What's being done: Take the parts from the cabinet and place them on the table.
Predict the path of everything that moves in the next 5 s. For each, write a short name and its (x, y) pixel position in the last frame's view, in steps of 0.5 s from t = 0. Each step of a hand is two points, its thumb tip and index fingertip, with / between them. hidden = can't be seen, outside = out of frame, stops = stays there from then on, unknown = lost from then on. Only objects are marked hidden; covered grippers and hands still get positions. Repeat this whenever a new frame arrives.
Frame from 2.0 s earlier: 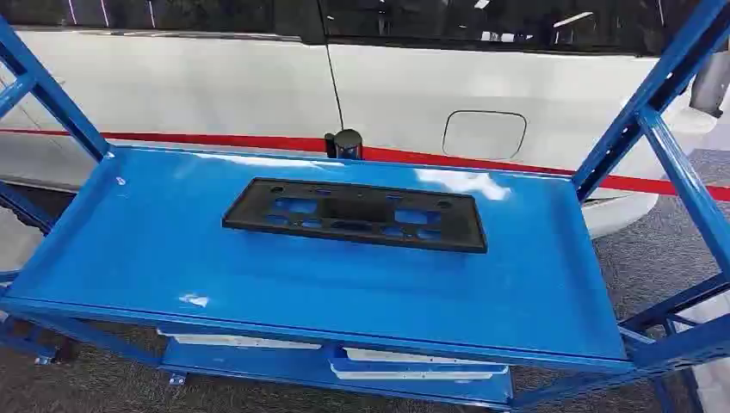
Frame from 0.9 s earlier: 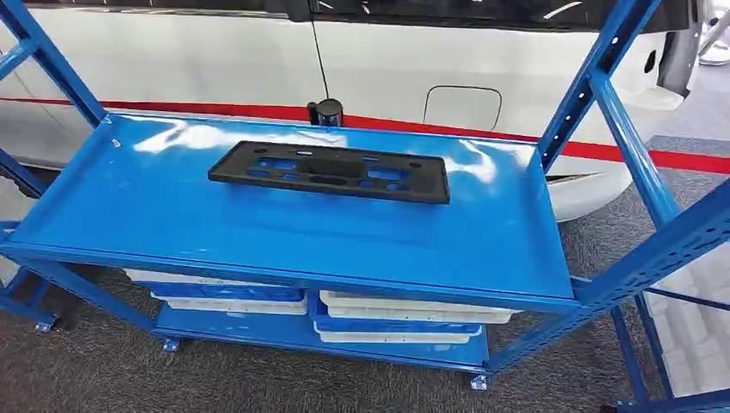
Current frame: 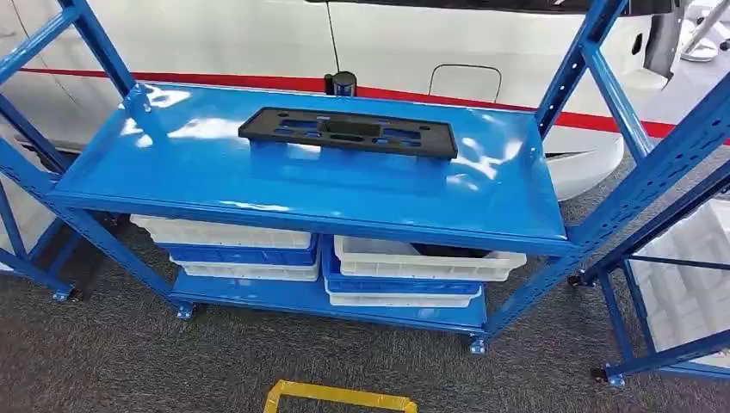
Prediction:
black license plate bracket: (349, 131) (338, 114) (350, 107) (354, 103) (352, 101) (351, 99) (332, 111) (310, 127) (308, 162) (298, 190) (302, 199)
right robot hand: outside outside (367, 382)/(383, 319) (365, 329)/(390, 255) (361, 241)/(401, 149) (357, 152)/(412, 42) (354, 135)/(407, 27) (351, 136)/(398, 35) (362, 150)/(406, 56) (375, 164)/(419, 73) (375, 172)/(417, 81)

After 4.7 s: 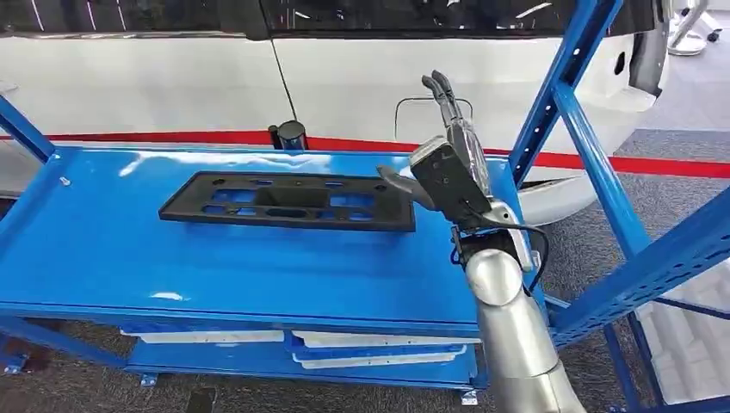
black license plate bracket: (292, 200) (308, 198) (318, 197) (318, 197) (318, 197) (318, 197) (318, 197) (317, 211) (314, 218) (245, 113) (225, 32)
right robot hand: (380, 169)/(424, 79) (371, 175)/(412, 82) (330, 211)/(349, 122) (240, 294)/(208, 215) (204, 324)/(150, 259) (250, 275)/(215, 227) (297, 227)/(281, 196) (309, 230)/(298, 206) (304, 234)/(292, 213) (257, 145)/(242, 110) (237, 71)/(224, 25)

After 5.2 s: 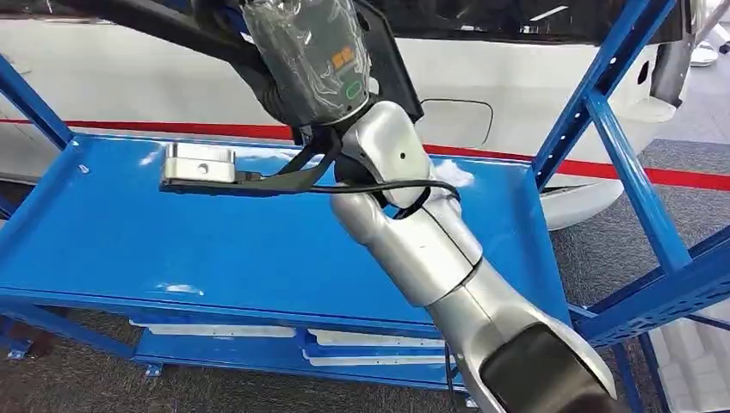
black license plate bracket: (234, 14) (171, 32) (151, 60) (141, 84) (135, 82) (103, 82) (95, 80) (103, 82) (178, 78) (249, 77) (287, 80)
right robot hand: (240, 51)/(228, 2) (188, 71)/(165, 9) (163, 96)/(146, 50) (151, 120)/(137, 85) (148, 120)/(135, 84) (109, 112)/(94, 73) (85, 109)/(86, 75) (89, 111)/(94, 80) (179, 112)/(174, 73) (249, 113)/(254, 69) (281, 113)/(296, 71)

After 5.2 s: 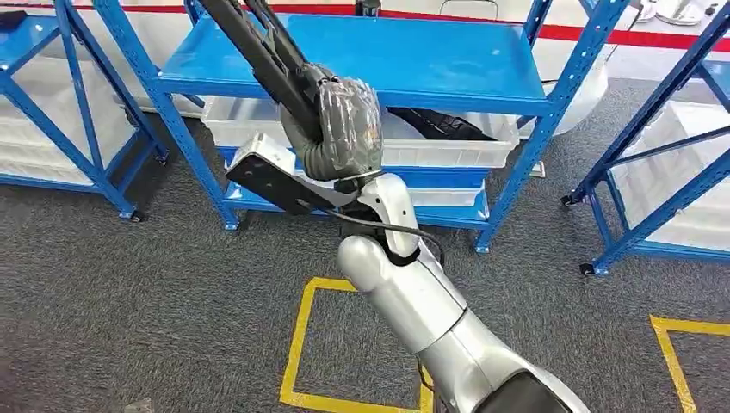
black license plate bracket: (294, 82) (261, 90) (246, 101) (234, 106) (234, 108) (231, 113) (228, 119) (224, 122) (221, 116) (213, 117) (208, 122)
right robot hand: (285, 112)/(303, 73) (250, 116)/(269, 79) (235, 127)/(254, 89) (226, 135)/(240, 96) (227, 138)/(240, 96) (225, 144)/(237, 101) (224, 151)/(235, 108) (221, 155)/(230, 111) (219, 151)/(228, 105) (209, 141)/(220, 101) (202, 138)/(215, 100)
human hand on the left: outside outside outside outside outside outside outside (26, 113)/(39, 108) (72, 107)/(83, 101) outside (233, 75)/(244, 72)

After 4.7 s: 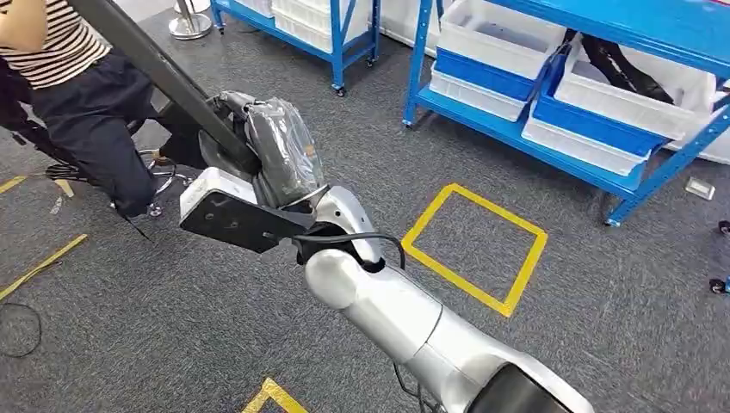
black license plate bracket: (209, 121) (208, 123) (271, 71) (315, 90) (358, 108) (359, 126) (363, 133) (366, 136) (363, 135) (355, 126) (331, 99)
right robot hand: (203, 137)/(217, 100) (201, 139)/(214, 100) (265, 84)/(291, 55) (308, 107)/(332, 80) (351, 130)/(374, 106) (355, 149)/(379, 126) (359, 156)/(383, 133) (362, 159)/(387, 136) (358, 154)/(383, 131) (350, 144)/(376, 120) (325, 115)/(351, 90)
human hand on the left: outside (233, 75)/(244, 72) outside outside (422, 60)/(435, 65) (494, 77)/(505, 84) (559, 93)/(571, 100) (633, 119)/(645, 126) (668, 129)/(681, 138) outside outside

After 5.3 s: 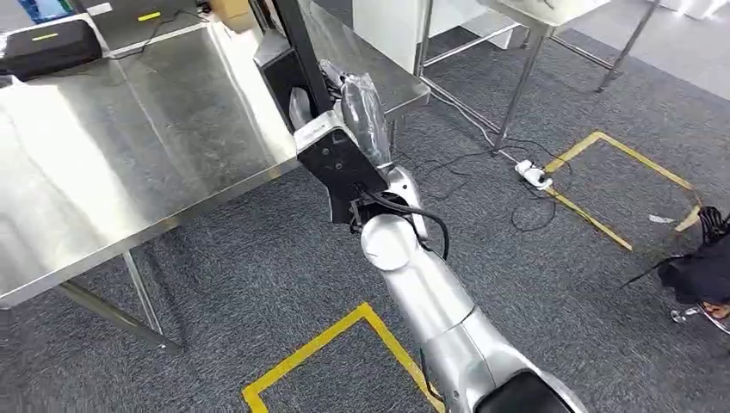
black license plate bracket: (303, 75) (237, 54) (212, 64) (203, 77) (235, 68) (292, 53) (372, 73) (394, 116) (411, 183) (415, 206) (417, 205)
right robot hand: (298, 91)/(324, 66) (233, 68)/(257, 36) (213, 78)/(232, 42) (202, 94)/(220, 53) (230, 84)/(251, 45) (286, 62)/(308, 28) (360, 79)/(386, 49) (383, 122)/(405, 91) (395, 175)/(405, 134) (400, 192)/(415, 144) (404, 192)/(414, 149)

